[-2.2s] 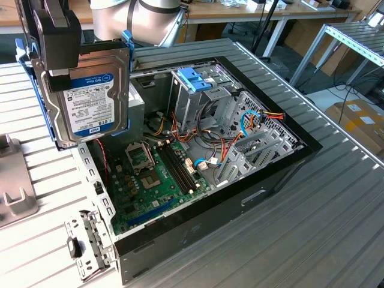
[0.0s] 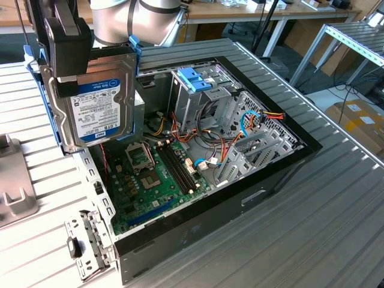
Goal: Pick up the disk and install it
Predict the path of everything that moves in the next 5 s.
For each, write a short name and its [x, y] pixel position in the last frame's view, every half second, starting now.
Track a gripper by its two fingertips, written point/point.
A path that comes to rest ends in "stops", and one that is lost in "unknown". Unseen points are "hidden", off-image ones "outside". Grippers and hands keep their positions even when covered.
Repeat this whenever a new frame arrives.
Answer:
hard disk in blue caddy: [91, 99] [93, 100] [95, 101] [97, 103] [99, 104] [100, 105] [101, 106] [102, 107] [103, 108] stops
gripper: [64, 81]/[71, 96] [66, 83]/[74, 98] [69, 83]/[77, 99] [71, 84]/[79, 99] [73, 85]/[81, 100] [74, 86]/[82, 101] [75, 87]/[83, 102] [76, 88]/[84, 103] [77, 89]/[85, 104] stops

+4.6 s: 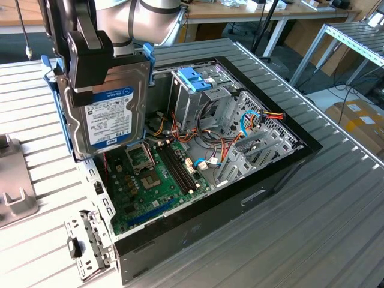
hard disk in blue caddy: [104, 109] [106, 110] [107, 111] [109, 112] [112, 112] [116, 113] [120, 112] [123, 112] [127, 112] [131, 111] [134, 111]
gripper: [78, 90]/[86, 105] [80, 91]/[88, 106] [81, 92]/[89, 107] [83, 93]/[91, 109] [85, 94]/[93, 109] [90, 94]/[99, 109] [94, 94]/[103, 109] [98, 93]/[107, 108] [103, 93]/[112, 108] [107, 92]/[116, 107] [111, 92]/[120, 107]

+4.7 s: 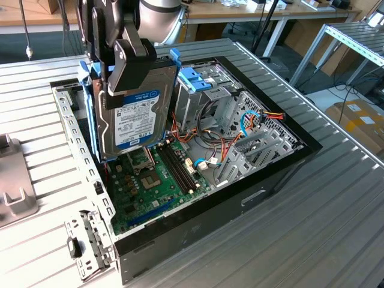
hard disk in blue caddy: [133, 111] [135, 111] [138, 112] [141, 113] [144, 115] [147, 116] [149, 118] [152, 119] [154, 121] [156, 122] [159, 124]
gripper: [109, 92]/[118, 107] [113, 92]/[122, 106] [115, 93]/[124, 108] [117, 95]/[127, 110] [121, 97]/[130, 112] [124, 98]/[133, 114] [126, 100]/[136, 115] [129, 101]/[139, 117] [131, 103]/[141, 118] [133, 104]/[144, 120] [136, 106]/[146, 122]

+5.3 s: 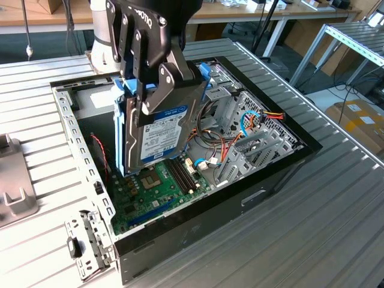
hard disk in blue caddy: [160, 125] [164, 129] [167, 132] [171, 136] [172, 137] [176, 137] [181, 135] [184, 135] [188, 134] [192, 133] [195, 132]
gripper: [137, 107]/[148, 123] [139, 109]/[150, 125] [142, 111]/[153, 127] [149, 118]/[160, 134] [151, 120]/[163, 137] [155, 119]/[167, 136] [159, 118]/[170, 135] [163, 117]/[174, 133] [167, 116]/[178, 132] [170, 115]/[182, 131] [173, 114]/[185, 130]

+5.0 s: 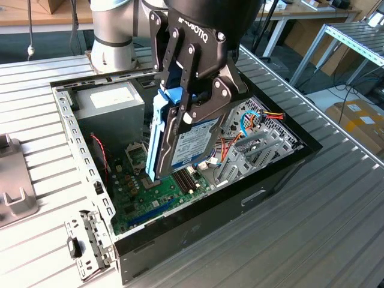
hard disk in blue caddy: [195, 132] [198, 131] [202, 130] [205, 130] [209, 129] [213, 128] [216, 127] [219, 126] [223, 125] [226, 124] [229, 123]
gripper: [173, 114]/[185, 130] [176, 114]/[188, 129] [180, 113]/[192, 128] [183, 112]/[195, 127] [186, 111]/[198, 126] [190, 110]/[202, 125] [194, 110]/[206, 124] [197, 109]/[209, 124] [201, 108]/[213, 122] [205, 107]/[217, 122] [208, 106]/[220, 121]

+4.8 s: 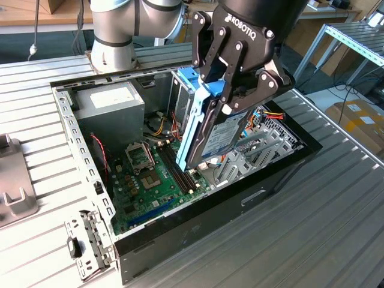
hard disk in blue caddy: [228, 124] [231, 123] [234, 122] [238, 121] [241, 120] [244, 119] [248, 118] [252, 117] [255, 115] [258, 114] [262, 114]
gripper: [206, 107]/[218, 121] [210, 106]/[223, 120] [214, 105]/[226, 119] [218, 104]/[230, 118] [221, 103]/[233, 117] [224, 102]/[236, 116] [228, 101]/[241, 114] [232, 100]/[244, 113] [236, 99]/[248, 112] [239, 98]/[251, 111] [243, 97]/[255, 110]

